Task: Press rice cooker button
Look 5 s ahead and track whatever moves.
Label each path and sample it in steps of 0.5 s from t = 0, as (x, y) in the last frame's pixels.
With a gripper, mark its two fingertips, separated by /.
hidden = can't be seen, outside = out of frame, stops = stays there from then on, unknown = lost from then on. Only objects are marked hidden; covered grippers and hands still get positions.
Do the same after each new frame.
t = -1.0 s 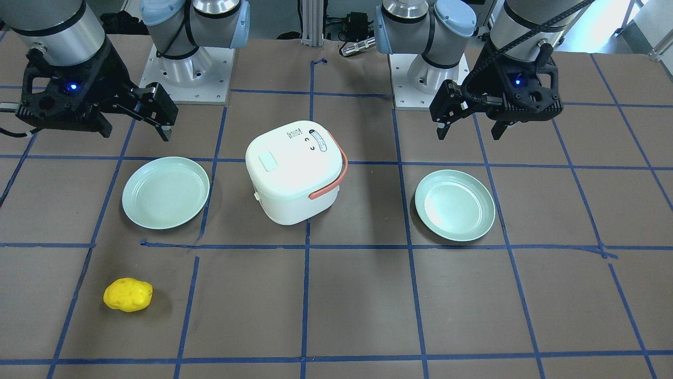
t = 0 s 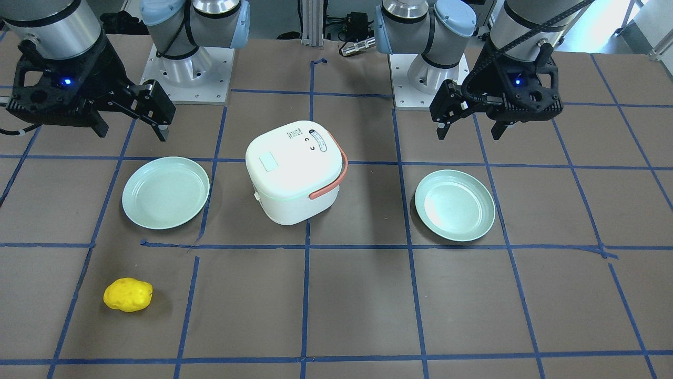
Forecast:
robot's right gripper: (163, 137)/(107, 133) (159, 135)/(102, 130) (161, 135)/(104, 131) (162, 138)/(109, 134) (158, 141)/(144, 140) (182, 142)/(182, 142) (225, 147)/(225, 147) (252, 157)/(251, 157) (258, 162)/(258, 162) (263, 162)/(263, 162) (264, 164)/(263, 164)

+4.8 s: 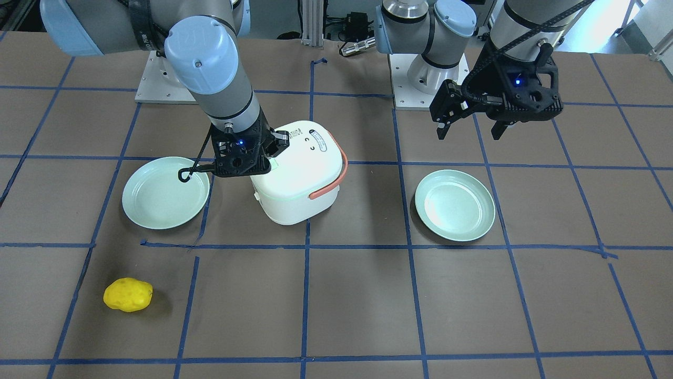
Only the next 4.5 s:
robot's right gripper: (264, 163)/(263, 163) (264, 164)/(264, 164) (264, 165)/(264, 165) (263, 166)/(263, 166) (264, 164)/(257, 164) (252, 160)/(208, 157) (202, 163)/(148, 155) (186, 143)/(132, 135) stops

